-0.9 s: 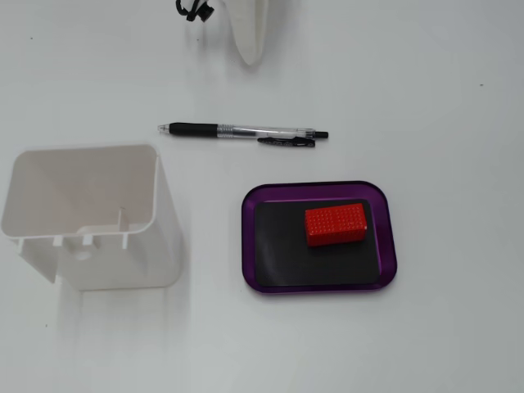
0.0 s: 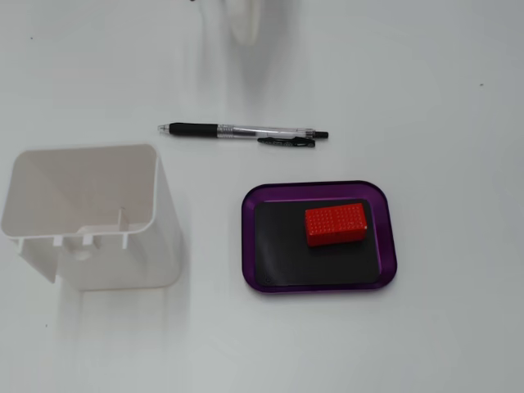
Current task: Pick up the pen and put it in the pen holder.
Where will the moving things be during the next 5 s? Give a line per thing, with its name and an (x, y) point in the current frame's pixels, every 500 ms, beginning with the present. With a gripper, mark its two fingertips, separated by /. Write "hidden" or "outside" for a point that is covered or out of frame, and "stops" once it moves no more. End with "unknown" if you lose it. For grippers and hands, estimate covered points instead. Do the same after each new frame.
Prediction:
black and clear pen: (243, 132) (243, 132) (243, 132) (243, 132) (243, 132) (243, 131) (244, 129) (243, 125) (236, 108) (216, 59) (182, 70)
white robot gripper: (244, 43)/(249, 43) (251, 86)/(253, 79) (257, 128)/(257, 115) (257, 138)/(258, 117) (259, 142)/(259, 119) (260, 142)/(260, 122) (262, 140)/(261, 125) (259, 137)/(259, 124) (245, 119)/(246, 107) (237, 109)/(237, 97) outside

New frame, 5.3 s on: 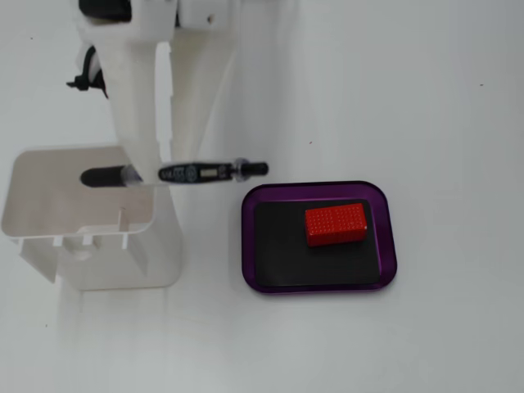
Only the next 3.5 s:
black and clear pen: (166, 174) (91, 208) (99, 216) (107, 224) (110, 228) stops
white robot gripper: (152, 183)/(178, 178) (77, 214)/(106, 206) outside outside outside (237, 66)/(244, 65) stops

